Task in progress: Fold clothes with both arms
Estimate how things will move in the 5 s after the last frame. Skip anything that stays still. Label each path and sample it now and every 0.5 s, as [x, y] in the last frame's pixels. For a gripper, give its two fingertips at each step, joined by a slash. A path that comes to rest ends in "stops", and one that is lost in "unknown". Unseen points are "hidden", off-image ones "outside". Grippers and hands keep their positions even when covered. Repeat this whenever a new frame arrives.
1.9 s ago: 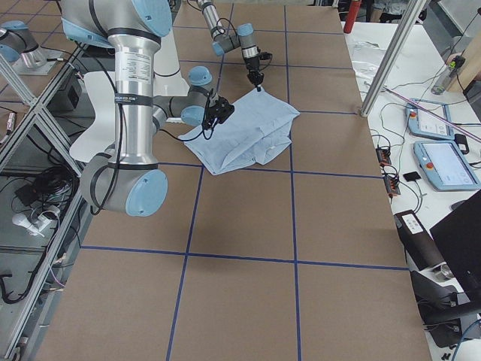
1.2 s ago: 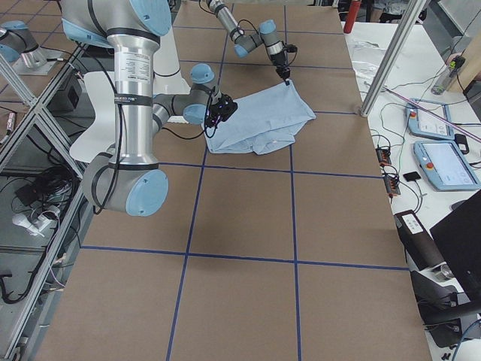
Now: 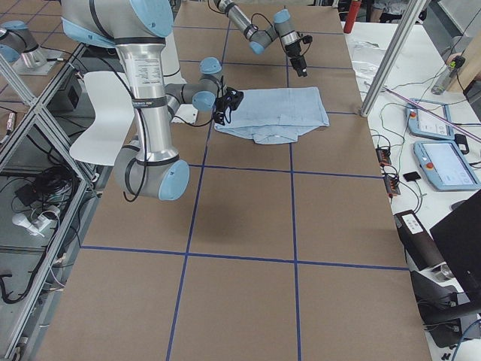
robot's left gripper: [301, 78]/[306, 78] [297, 74]/[302, 73] [294, 66]/[297, 66] [293, 61]/[297, 61] [294, 59]/[298, 58] [294, 57]/[298, 55] stops
robot's right gripper: [232, 111]/[224, 125] [226, 112]/[227, 124] [228, 120]/[234, 129] [235, 125]/[241, 133] [234, 136]/[240, 145] [233, 135]/[238, 145] [230, 119]/[226, 131] [228, 112]/[214, 121] [226, 115]/[211, 123] [228, 118]/[213, 126] [228, 120]/[214, 127]

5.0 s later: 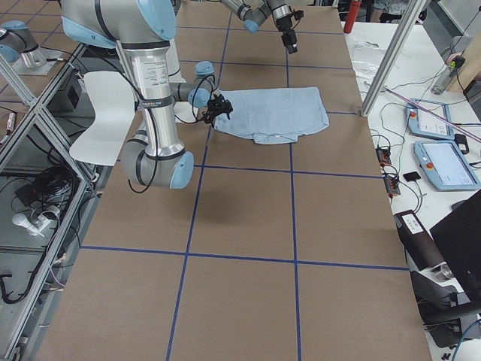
robot's left gripper: [291, 55]/[295, 53] [292, 54]/[296, 53] [292, 54]/[296, 53] [291, 54]/[295, 52] [291, 54]/[295, 52] [282, 56]/[288, 53] [255, 66]/[262, 64] [231, 81]/[238, 81] [216, 88]/[223, 89] [215, 90]/[220, 91] [215, 91]/[219, 91]
robot's right gripper: [228, 120]/[214, 127] [228, 121]/[214, 128] [227, 123]/[214, 130] [224, 125]/[216, 129] [220, 125]/[220, 126] [220, 123]/[220, 123] [217, 121]/[217, 121] [214, 119]/[214, 119] stops

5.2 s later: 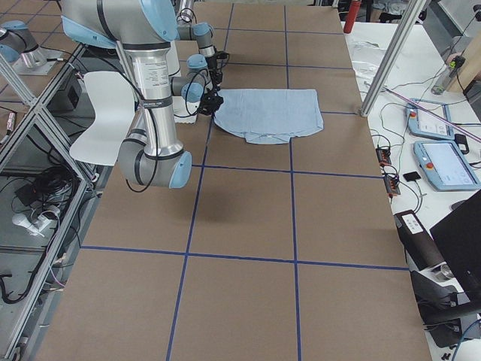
light blue shirt: [268, 115] [268, 115] [272, 115] [276, 114] [281, 114] [285, 114] [286, 114] stops
robot's left gripper: [216, 91]/[219, 91] [217, 89]/[217, 89] [219, 75]/[219, 75] [246, 64]/[246, 64] [273, 67]/[273, 67] [293, 76]/[293, 76] [305, 82]/[305, 82] [309, 85]/[312, 85] [308, 80]/[317, 80] [305, 64]/[310, 67] [301, 36]/[299, 42]
robot's right gripper: [214, 118]/[213, 118] [214, 116]/[214, 116] [217, 106]/[217, 106] [242, 100]/[242, 100] [272, 102]/[272, 102] [293, 111]/[293, 111] [304, 117]/[304, 118] [313, 118]/[310, 121] [327, 117]/[318, 129] [331, 140]/[325, 155] [328, 174]/[327, 193]

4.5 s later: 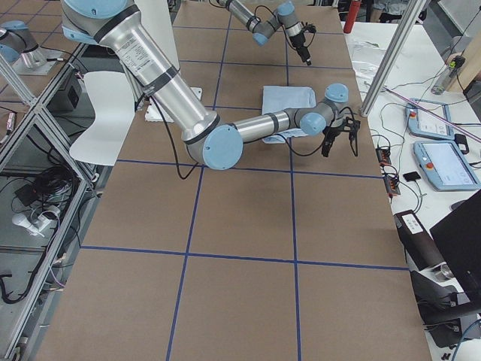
robot's left gripper: [305, 62]/[309, 65] [301, 34]/[298, 40] [289, 12]/[284, 18] [281, 4]/[276, 10] [280, 1]/[276, 7] outside/[274, 4] stops
robot's right gripper: [332, 143]/[326, 158] [328, 177]/[327, 196] [298, 206]/[300, 228] [282, 222]/[285, 246] [277, 219]/[280, 244] [277, 217]/[280, 241] [279, 214]/[281, 238] [279, 215]/[281, 239] stops

